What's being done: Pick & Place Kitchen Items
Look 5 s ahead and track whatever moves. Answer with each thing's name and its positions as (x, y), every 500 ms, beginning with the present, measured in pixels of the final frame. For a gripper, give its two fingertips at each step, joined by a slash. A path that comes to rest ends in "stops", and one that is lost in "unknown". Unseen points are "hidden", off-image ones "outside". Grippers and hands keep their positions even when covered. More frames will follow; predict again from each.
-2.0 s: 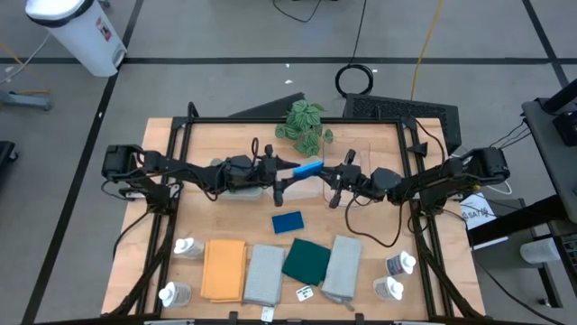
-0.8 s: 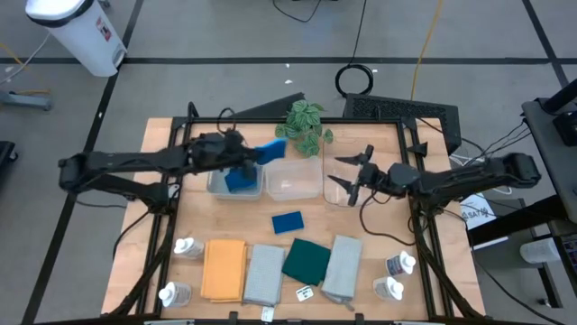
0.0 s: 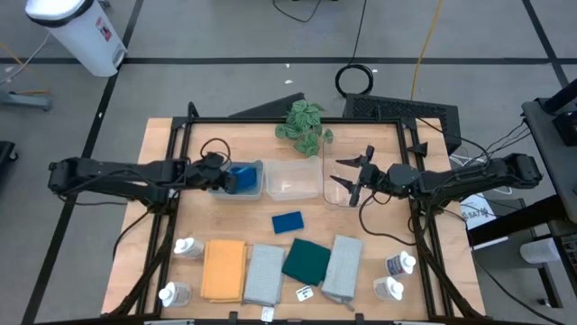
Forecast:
blue sponge: (288, 222) (288, 222) (288, 222) (288, 222) (288, 222) (288, 222) (287, 222) (273, 226) (274, 224) (281, 221) (283, 219)
robot's left gripper: (238, 178)/(239, 178) (233, 174)/(238, 176) (226, 171)/(235, 177) (224, 165)/(234, 172) (257, 166)/(263, 177) (282, 213)/(282, 226) (278, 224)/(278, 237) (263, 230)/(263, 242) (263, 219)/(262, 232) (272, 211)/(272, 225) (273, 229)/(273, 242)

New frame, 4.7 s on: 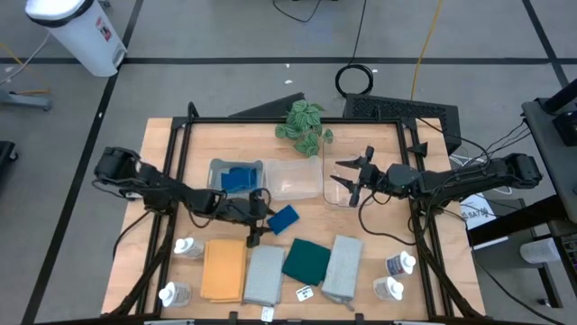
robot's left gripper: (278, 217)/(277, 231) (270, 230)/(270, 243) (270, 229)/(270, 241) (282, 215)/(284, 229) (281, 223)/(283, 236) (273, 234)/(272, 247) (274, 233)/(275, 246) (277, 224)/(279, 236) (277, 221)/(281, 232) (279, 220)/(283, 231) (280, 224)/(281, 236)
robot's right gripper: (331, 174)/(335, 163) (331, 174)/(335, 163) (330, 181)/(332, 171) (330, 181)/(332, 171) (330, 181)/(332, 170) (330, 181)/(332, 170) (330, 177)/(332, 167) (330, 190)/(330, 179) stops

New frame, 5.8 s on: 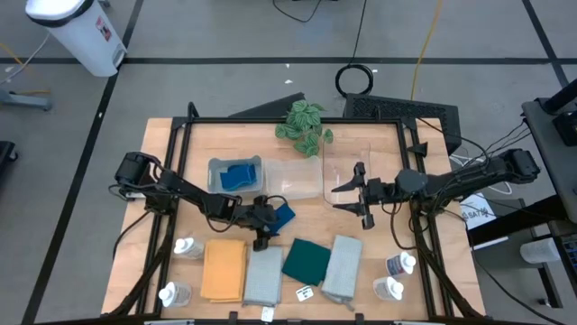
blue sponge: (279, 218) (277, 226) (272, 237) (274, 236) (277, 234) (275, 229) (267, 211) (242, 173) stops
robot's left gripper: (279, 221)/(279, 235) (272, 235)/(271, 248) (272, 224)/(272, 238) (272, 226)/(273, 239) (271, 226)/(271, 233) (272, 225)/(272, 225) (267, 207)/(267, 207) (240, 170)/(241, 170) (232, 171)/(232, 171) (233, 174)/(233, 175) (233, 176)/(234, 177)

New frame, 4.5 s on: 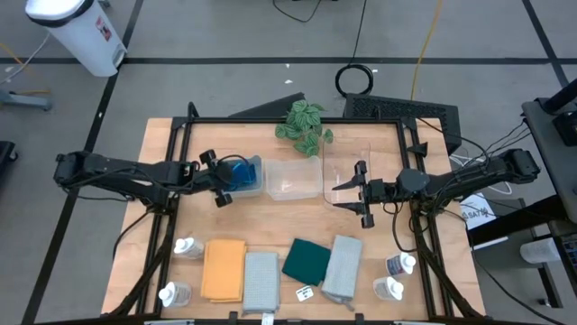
white dish soap bottle: (190, 248) (190, 248) (190, 248) (190, 248) (190, 248) (190, 248) (190, 248) (190, 248) (196, 242) (209, 228) (222, 213)
robot's left gripper: (233, 174)/(233, 175) (233, 176)/(234, 177) (234, 175)/(235, 179) (234, 163)/(241, 177) (223, 203)/(226, 215) (188, 223)/(194, 235) (172, 233)/(180, 244) (174, 236)/(181, 248) (177, 238)/(180, 245) (190, 224)/(194, 230) (202, 205)/(207, 210)

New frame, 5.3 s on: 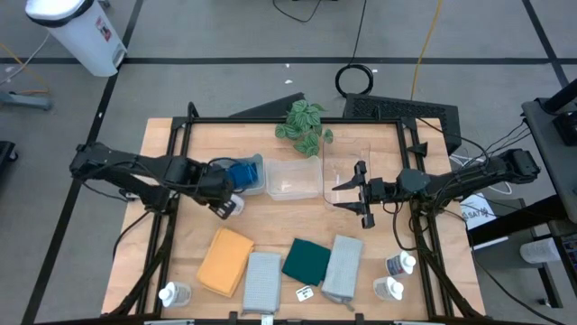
white dish soap bottle: (230, 204) (233, 208) (235, 211) (235, 211) (240, 215) (256, 227) (270, 235) (274, 234) (277, 232) (278, 230) (276, 224)
robot's left gripper: (215, 198)/(220, 202) (218, 206)/(222, 211) (231, 200)/(236, 209) (228, 179)/(239, 196) (215, 191)/(227, 206) (220, 204)/(227, 217) (245, 208)/(250, 224) (264, 222)/(261, 240) (265, 220)/(260, 237) (267, 222)/(264, 235) (263, 220)/(263, 225)

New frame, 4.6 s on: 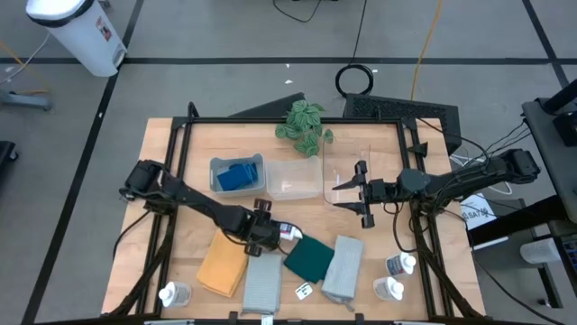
white dish soap bottle: (279, 229) (275, 223) (282, 203) (288, 184) (295, 164) (292, 162) (292, 162) (291, 161) (284, 165) (276, 167) (272, 165)
robot's left gripper: (266, 223)/(264, 233) (264, 222)/(264, 226) (261, 195)/(261, 200) (277, 179)/(278, 183) (282, 167)/(284, 171) (279, 164)/(281, 167) (279, 166)/(281, 170) (280, 163)/(290, 180) (270, 158)/(281, 183) (265, 157)/(275, 181) (265, 158)/(275, 181)
robot's right gripper: (334, 202)/(332, 190) (333, 202)/(332, 190) (333, 198)/(332, 186) (318, 179)/(320, 167) (298, 165)/(304, 151) (301, 158)/(304, 149) (301, 154)/(304, 150) (301, 149)/(304, 145) (289, 154)/(291, 150) (272, 158)/(274, 154) (271, 160)/(275, 151)

